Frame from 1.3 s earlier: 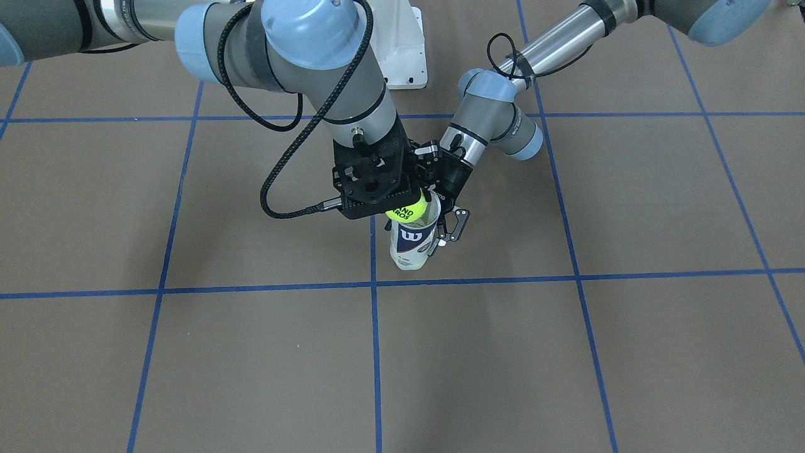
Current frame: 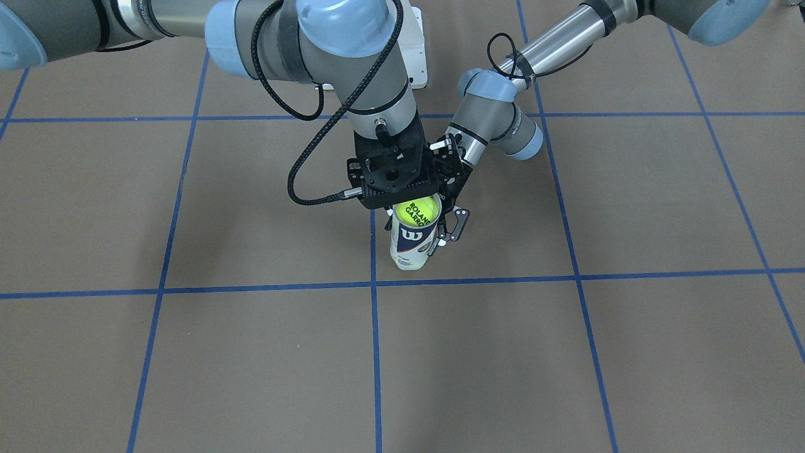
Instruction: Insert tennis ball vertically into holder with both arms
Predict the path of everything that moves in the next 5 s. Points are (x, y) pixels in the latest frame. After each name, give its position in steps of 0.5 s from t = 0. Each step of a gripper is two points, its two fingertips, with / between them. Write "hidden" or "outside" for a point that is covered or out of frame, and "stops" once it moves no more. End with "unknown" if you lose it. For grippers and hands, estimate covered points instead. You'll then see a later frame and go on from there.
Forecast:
yellow tennis ball: (416, 206) (415, 218) (414, 226) stops
robot's left gripper: (427, 253)/(388, 229) (426, 253)/(388, 229) (433, 247)/(394, 223) (448, 238)/(410, 214) (457, 201)/(422, 176) (483, 157)/(450, 130) (567, 179)/(526, 156) (708, 222)/(654, 205) outside/(758, 229) outside outside
robot's right gripper: (443, 197)/(393, 209) (449, 190)/(392, 202) (448, 187)/(391, 200) (445, 189)/(388, 201) (438, 195)/(380, 207) (394, 203)/(334, 214) (272, 206)/(213, 218) (126, 230)/(66, 248) outside outside outside

